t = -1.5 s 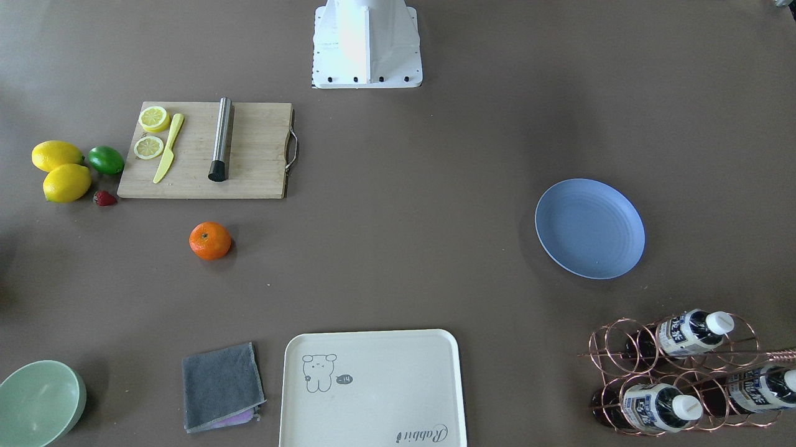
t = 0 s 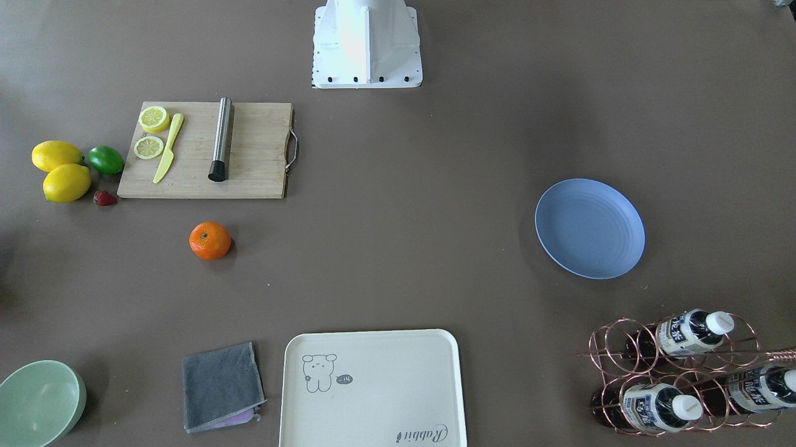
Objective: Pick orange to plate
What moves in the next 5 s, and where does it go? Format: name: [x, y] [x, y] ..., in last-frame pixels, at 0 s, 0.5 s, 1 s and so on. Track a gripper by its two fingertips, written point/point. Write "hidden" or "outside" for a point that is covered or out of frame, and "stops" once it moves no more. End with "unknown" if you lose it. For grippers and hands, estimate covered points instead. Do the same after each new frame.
robot's left gripper: outside outside outside outside outside outside outside/[790, 162] [728, 194]/[688, 185] [658, 213]/[623, 204] [646, 230]/[612, 223] [633, 231]/[618, 228]

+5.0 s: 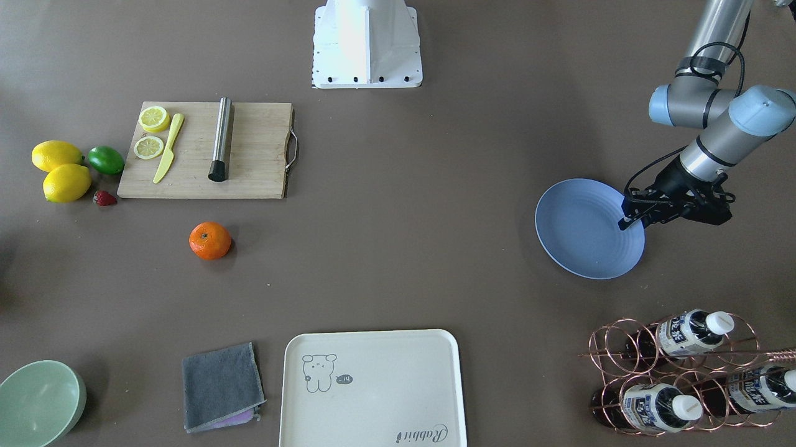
blue plate: [590, 228] [584, 226] [535, 223] [481, 221] [427, 218] [384, 213] [369, 217] [364, 225] stops
robot's left gripper: [634, 231]/[618, 228] [625, 230]/[622, 229] [628, 231]/[626, 230] [569, 228]/[567, 228] [485, 213]/[483, 213] [427, 201]/[425, 201] [419, 209]/[416, 209] [439, 219]/[414, 220] [481, 232]/[442, 232] [513, 230]/[472, 230] [516, 228]/[474, 227]
robot's right gripper: outside outside outside outside outside [104, 221]/[53, 219] [151, 221]/[100, 219] [173, 221]/[123, 218] [205, 229]/[157, 228] [228, 236]/[182, 236] [232, 242]/[190, 243]

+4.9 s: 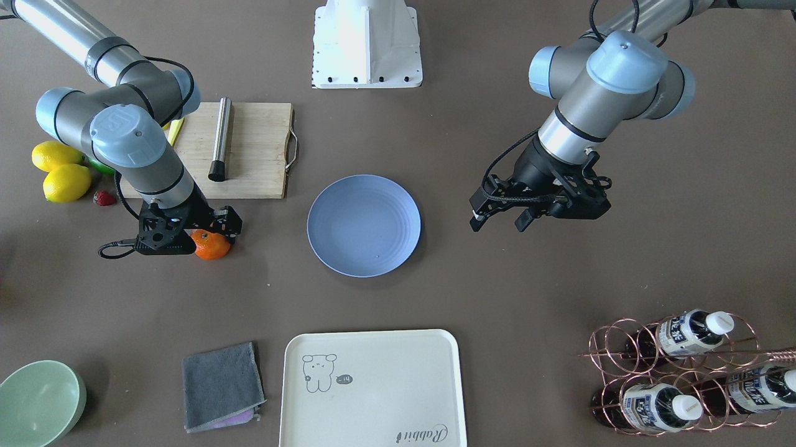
orange: [210, 241] [253, 229] [296, 218] [336, 211] [363, 222] stops
robot's left gripper: [516, 229]/[474, 228] [517, 228]/[475, 227] [584, 238]/[538, 231] [627, 243]/[578, 234] [648, 246]/[599, 239] [654, 247]/[604, 240] [656, 246]/[607, 240] [671, 235]/[624, 230] [702, 226]/[656, 224] outside/[750, 187] outside/[793, 158]
robot's right gripper: [233, 240]/[188, 241] [234, 244]/[198, 245] [285, 226]/[249, 228] [363, 210]/[326, 212] [382, 225]/[347, 226] [385, 222]/[351, 223] [389, 226]/[344, 227] [342, 194]/[290, 194] [174, 204]/[115, 210] outside outside

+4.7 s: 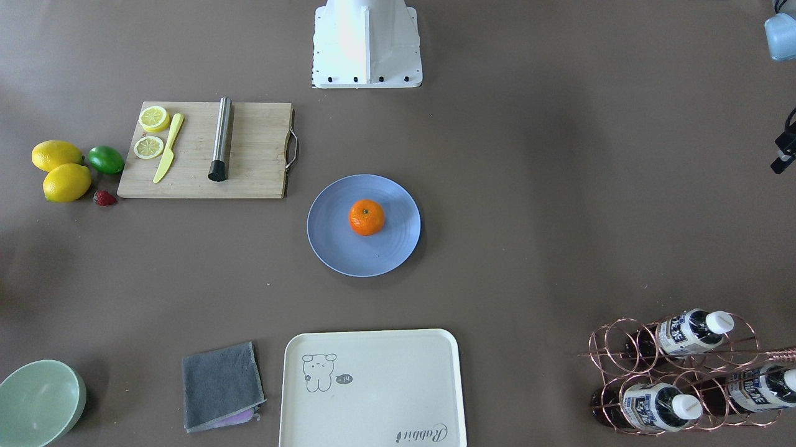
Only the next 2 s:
robot's left gripper: outside/[779, 169] outside outside outside outside

